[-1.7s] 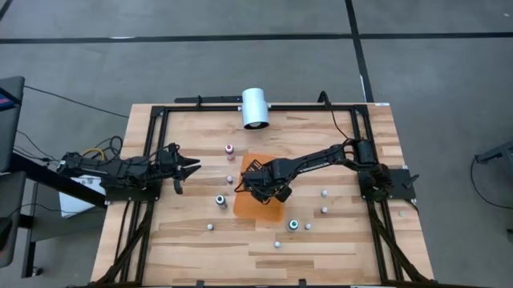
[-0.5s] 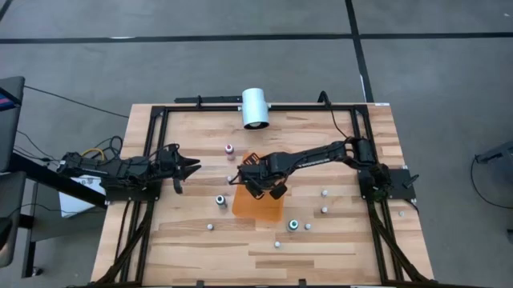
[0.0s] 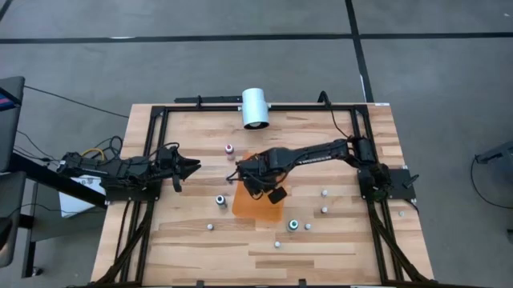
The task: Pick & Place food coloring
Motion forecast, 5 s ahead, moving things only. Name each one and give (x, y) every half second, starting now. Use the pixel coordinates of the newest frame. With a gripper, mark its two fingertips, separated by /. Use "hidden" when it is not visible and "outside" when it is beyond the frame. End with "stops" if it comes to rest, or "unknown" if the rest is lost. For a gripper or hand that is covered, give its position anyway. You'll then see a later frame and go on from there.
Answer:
red food coloring bottle: hidden (252, 183) (250, 179) (249, 176) (249, 176) (249, 172) (248, 170) (246, 170) (245, 170) stops
robot's left gripper: (200, 162)/(201, 165) (200, 161)/(201, 165) (200, 160)/(200, 163) (195, 154)/(194, 157) (210, 149)/(210, 154) (226, 160)/(227, 165) (229, 157)/(230, 163) (235, 154)/(237, 163) (236, 154)/(238, 163) (236, 159)/(238, 168) (237, 158)/(239, 167)
robot's right gripper: (263, 186)/(261, 182) (262, 186)/(259, 182) (251, 180)/(250, 175) (250, 175)/(248, 172) (248, 177)/(245, 174) (249, 170)/(246, 168) (247, 168)/(244, 165) (247, 169)/(243, 167) (246, 170)/(242, 167) (244, 170)/(241, 167) (241, 170)/(238, 167)

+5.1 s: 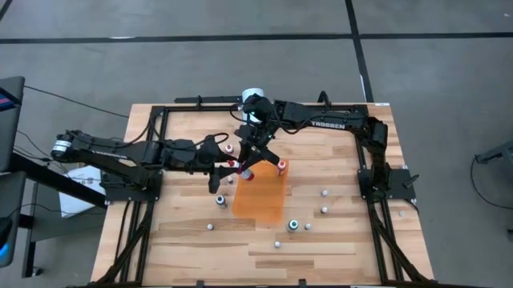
red food coloring bottle: (242, 170) (241, 170) (242, 170) (242, 172) hidden hidden hidden hidden (269, 166) stops
robot's left gripper: (239, 159)/(240, 168) (239, 160)/(240, 166) (239, 161)/(240, 167) (242, 162)/(242, 168) (258, 166)/(259, 173) (269, 163)/(270, 169) (273, 160)/(274, 166) stops
robot's right gripper: (241, 170)/(238, 167) (241, 170)/(237, 167) (242, 168)/(238, 165) (250, 163)/(245, 159) (268, 146)/(264, 142) (283, 128)/(279, 124) stops

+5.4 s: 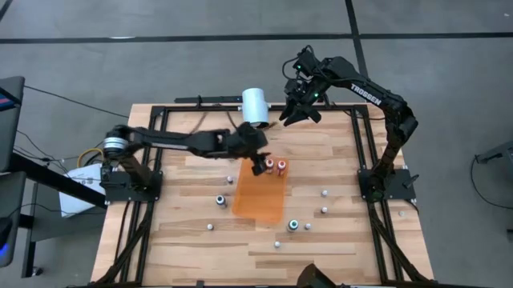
robot's left gripper: (266, 143)/(270, 152) (231, 143)/(236, 151) (230, 141)/(235, 150) (227, 136)/(232, 144) (226, 136)/(231, 145) (227, 139)/(232, 148) (226, 135)/(231, 147) (223, 130)/(231, 146) (223, 130)/(233, 146) (223, 132)/(234, 148) (221, 137)/(232, 152)
robot's right gripper: (284, 125)/(280, 121) (284, 126)/(280, 122) (286, 123)/(281, 119) (294, 119)/(289, 114) (302, 125)/(301, 118) (313, 141)/(316, 134) (318, 148)/(321, 141) (320, 146)/(325, 141) stops

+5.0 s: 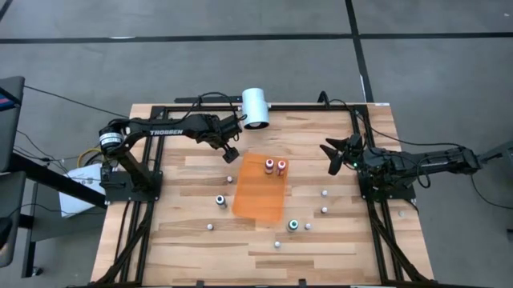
robot's left gripper: (221, 137)/(232, 152) (223, 137)/(234, 151) (225, 145)/(235, 158) (227, 147)/(234, 155) (228, 148)/(232, 153) (235, 142)/(238, 148) (252, 151)/(254, 158) (257, 158)/(260, 165) stops

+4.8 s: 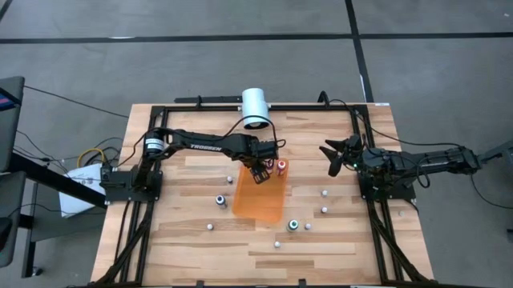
robot's left gripper: (256, 160)/(260, 167) (255, 157)/(260, 166) (253, 143)/(258, 154) (240, 151)/(246, 162) (235, 157)/(241, 169) (217, 175)/(225, 184) (207, 190)/(215, 198) (219, 186)/(227, 194) (220, 188)/(229, 194) (219, 197)/(228, 204) (215, 195)/(225, 201)

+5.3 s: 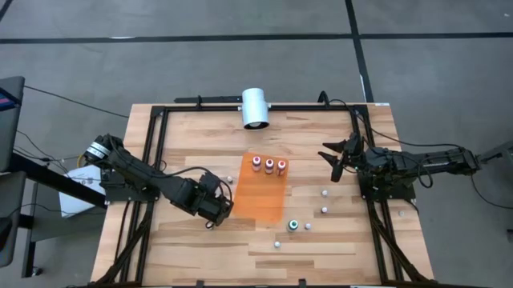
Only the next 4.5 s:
robot's left gripper: (213, 194)/(223, 200) (211, 191)/(224, 198) (214, 192)/(227, 199) (215, 195)/(229, 202) (215, 198)/(229, 204) (215, 197)/(229, 203) (218, 197)/(226, 201) (219, 197)/(226, 200) (215, 194)/(222, 198) (223, 185)/(228, 192)

